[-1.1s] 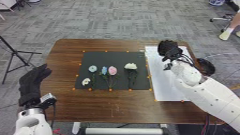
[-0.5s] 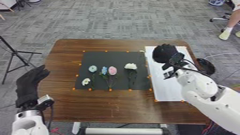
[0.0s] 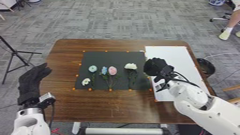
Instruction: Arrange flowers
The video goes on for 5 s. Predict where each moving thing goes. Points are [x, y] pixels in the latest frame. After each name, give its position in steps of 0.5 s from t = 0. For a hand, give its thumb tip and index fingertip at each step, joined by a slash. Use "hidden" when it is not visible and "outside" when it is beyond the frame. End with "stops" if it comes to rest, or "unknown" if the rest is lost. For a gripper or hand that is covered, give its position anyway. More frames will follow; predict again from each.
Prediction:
dark blue flower: hidden [138, 76] [135, 80] [132, 84] [132, 84] [132, 84] [133, 84] [134, 84] [137, 81] [138, 79] [138, 79]
right robot hand: [147, 75]/[144, 71] [138, 77]/[135, 73] [136, 74]/[134, 69] [135, 71]/[133, 64] [138, 65]/[136, 57] [136, 72]/[133, 65] [134, 82]/[131, 76] [135, 86]/[133, 81] [136, 81]/[136, 76] [138, 76]/[137, 71] [144, 59]/[141, 53]

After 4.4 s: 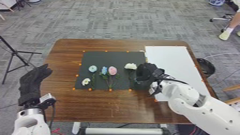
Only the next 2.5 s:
left robot hand: [52, 71]/[48, 65] [52, 71]/[48, 64] [52, 70]/[48, 64] [53, 70]/[49, 63] [56, 70]/[52, 64] [59, 70]/[56, 64]
right robot hand: [137, 79]/[136, 75] [143, 62]/[140, 57] [149, 46]/[144, 39] [155, 34]/[149, 26] [162, 41]/[161, 32] [170, 48]/[172, 38]

